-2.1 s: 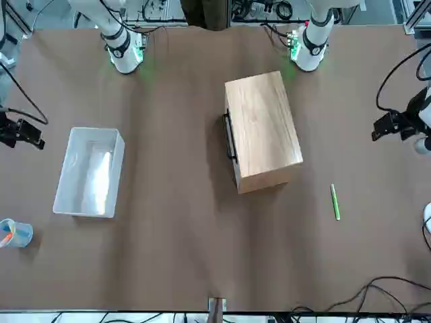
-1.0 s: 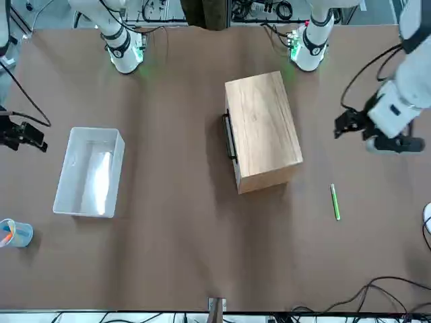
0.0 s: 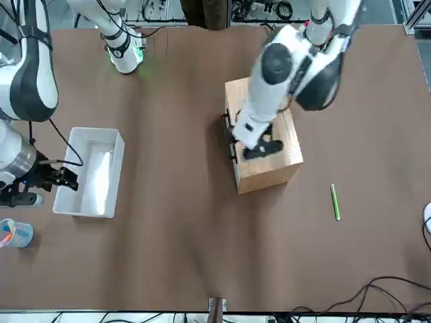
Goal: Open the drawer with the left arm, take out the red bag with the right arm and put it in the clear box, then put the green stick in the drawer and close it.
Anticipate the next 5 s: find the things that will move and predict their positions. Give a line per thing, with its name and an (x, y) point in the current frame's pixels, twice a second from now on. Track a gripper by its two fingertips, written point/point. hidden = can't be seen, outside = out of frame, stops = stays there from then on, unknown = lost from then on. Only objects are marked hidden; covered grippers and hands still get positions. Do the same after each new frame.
wooden drawer with black handle: (258, 132) (258, 132) (258, 132) (258, 132) (258, 132) (257, 132) (252, 133) (247, 135) (241, 136) (238, 137) (238, 137)
left gripper: (76, 190)/(77, 184) (77, 194)/(79, 188) (78, 195)/(80, 189) (79, 196)/(81, 190) (80, 196)/(82, 190) stops
right gripper: (232, 143)/(229, 137) (222, 139)/(219, 133) (222, 135)/(220, 129) (225, 135)/(223, 130) (229, 138)/(228, 133) (228, 137)/(226, 133) (222, 134)/(221, 130) (216, 131)/(215, 127) (209, 127)/(209, 123) (204, 121)/(203, 116) (202, 120)/(201, 114)

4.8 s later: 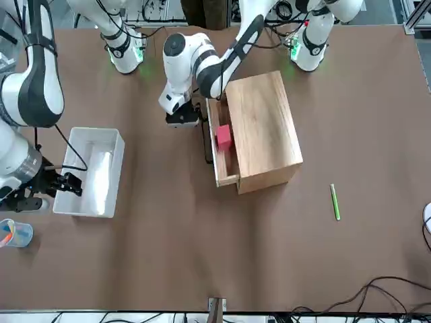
left gripper: (80, 196)/(82, 190) (85, 197)/(87, 191) (111, 195)/(114, 189) (121, 194)/(125, 188) (133, 190)/(138, 185) (173, 165)/(178, 161) (206, 154)/(211, 151) (217, 152)/(223, 149) (223, 149)/(229, 147) (225, 147)/(233, 144) (226, 145)/(234, 143)
right gripper: (201, 116)/(199, 110) (204, 127)/(203, 120) (205, 126)/(204, 119) (209, 123)/(208, 117) (233, 132)/(231, 126) (275, 151)/(272, 144) (314, 171)/(311, 164) (327, 190)/(324, 182) (334, 202)/(331, 195) (338, 205)/(336, 198) (334, 205)/(333, 200)

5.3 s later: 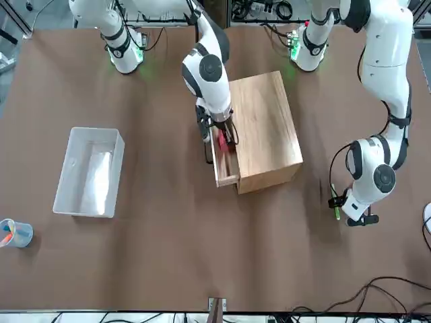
wooden drawer with black handle: (238, 137) (234, 138) (229, 140) stops
red cube-shaped bag: (224, 140) (215, 143) (206, 146) (183, 154) (138, 170) (96, 184) (84, 185) (85, 179) (90, 174) (90, 177) (90, 181)
green stick: (335, 202) (340, 199) (344, 197) (347, 188) (330, 174) (287, 160) hidden hidden hidden (207, 148) (207, 148)
left gripper: (227, 145)/(234, 142) (217, 149)/(224, 146) (207, 153)/(213, 150) (185, 162)/(190, 158) (141, 177)/(146, 172) (101, 187)/(104, 181) (89, 184)/(90, 177) (90, 177)/(90, 170) (95, 172)/(95, 164) (93, 173)/(93, 165) (101, 175)/(101, 166)
right gripper: (332, 205)/(331, 201) (337, 203)/(336, 198) (341, 201)/(340, 196) (345, 193)/(343, 188) (329, 178)/(327, 173) (285, 164)/(283, 158) (239, 147)/(236, 142) (214, 139)/(212, 134) (207, 139)/(205, 134) (221, 150)/(218, 144) (264, 159)/(259, 151)

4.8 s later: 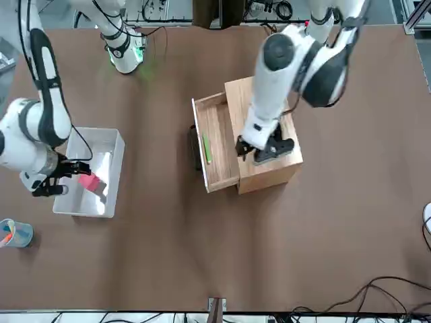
wooden drawer with black handle: (227, 141) (227, 141) (227, 141) (227, 141) (227, 141) (230, 140) (239, 137) (249, 135) stops
left gripper: (90, 175)/(90, 166) (116, 176)/(118, 167) (162, 161)/(165, 155) (186, 152)/(191, 148) (193, 149)/(197, 145) (201, 145)/(206, 142) (215, 136)/(220, 133) (230, 128)/(235, 124) (225, 138)/(230, 135) (208, 160)/(214, 156) (216, 154)/(221, 150)
right gripper: (243, 159)/(238, 152) (295, 158)/(290, 150) (339, 154)/(336, 146) (360, 146)/(358, 138) (368, 138)/(365, 130) (373, 131)/(371, 124) (370, 131)/(368, 125) (368, 132)/(366, 125) (363, 134)/(362, 127) stops

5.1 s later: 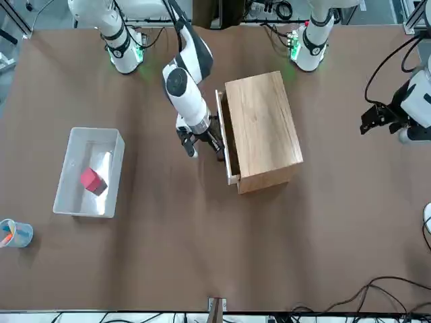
wooden drawer with black handle: (249, 135) (257, 132) stops
left gripper: (218, 153)/(223, 149) (228, 142)/(234, 138) (224, 144)/(229, 140) (209, 155)/(214, 151) (167, 171)/(171, 166) (114, 183)/(117, 177) (78, 180)/(80, 174) (70, 161)/(72, 155) (63, 142)/(65, 136) (58, 135)/(61, 128) (54, 137)/(57, 131)

